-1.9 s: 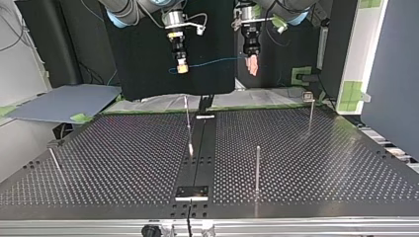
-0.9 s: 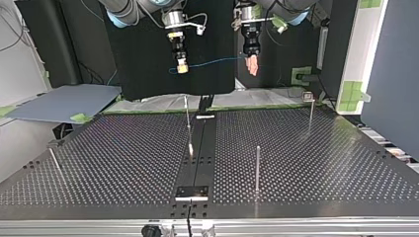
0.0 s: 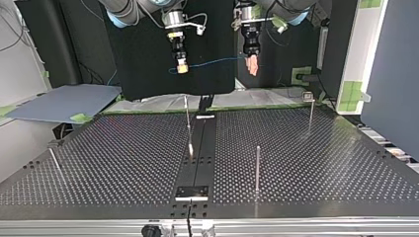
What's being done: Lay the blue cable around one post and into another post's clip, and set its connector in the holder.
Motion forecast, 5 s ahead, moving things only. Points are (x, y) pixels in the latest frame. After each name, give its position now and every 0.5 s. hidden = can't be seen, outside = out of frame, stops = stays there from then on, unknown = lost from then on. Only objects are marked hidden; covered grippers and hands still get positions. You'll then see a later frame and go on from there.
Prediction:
blue cable: (228, 59) (228, 59) (228, 59) (228, 59) (227, 60) (226, 61) (225, 61) (225, 60) (223, 69) (222, 85) (225, 101)
robot's left gripper: (252, 64) (252, 64) (252, 64) (252, 64) (252, 64) (252, 64) (253, 62) (253, 61) (248, 73) (255, 91) (266, 112)
robot's right gripper: (182, 68) (182, 68) (182, 68) (182, 68) (182, 69) (181, 69) (179, 74) (179, 71) (177, 76) (171, 93) (167, 108)

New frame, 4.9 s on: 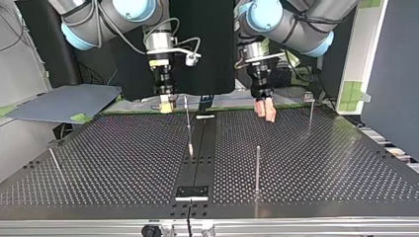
blue cable: (224, 100) (230, 109) (237, 118) (241, 128) (242, 140) (243, 152) (242, 159) (237, 158) (232, 156) (228, 153) (227, 153)
robot's left gripper: (264, 108) (283, 125) (302, 127) (296, 137) (299, 164) (320, 191) (305, 183) (290, 171) (283, 162) stops
robot's right gripper: (167, 106) (170, 114) (185, 122) (181, 141) (172, 162) (177, 161) (176, 159) (166, 155) (164, 137) (161, 126) (153, 114)

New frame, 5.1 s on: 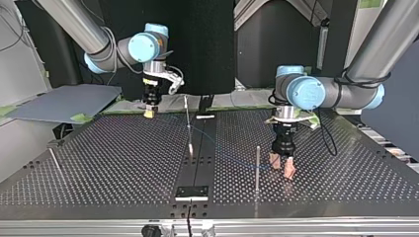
blue cable: (227, 153) (225, 151) (224, 147) (221, 144) (221, 143) (221, 142) (222, 139) (222, 136) stops
robot's right gripper: (151, 111) (145, 97) (145, 78) (138, 62) (130, 59) (133, 62) (141, 56) (145, 52) (143, 57) (142, 64) (134, 76)

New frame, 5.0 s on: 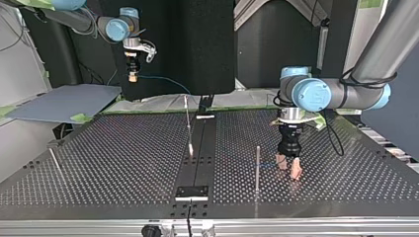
robot's left gripper: (288, 164) (286, 161) (284, 157) (281, 152) (275, 149) (279, 151) (285, 152) (277, 139) (282, 135) (310, 143) (327, 154)
robot's right gripper: (134, 76) (131, 89) (128, 93) stops

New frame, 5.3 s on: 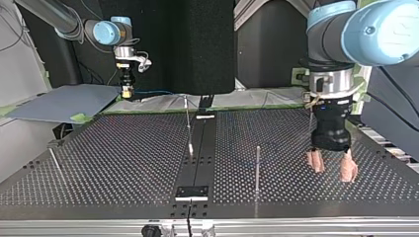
robot's left gripper: (330, 161) (334, 171) (324, 156) (318, 141) (314, 132) (313, 131) (312, 131) (312, 131) (313, 131) (313, 131) (301, 126)

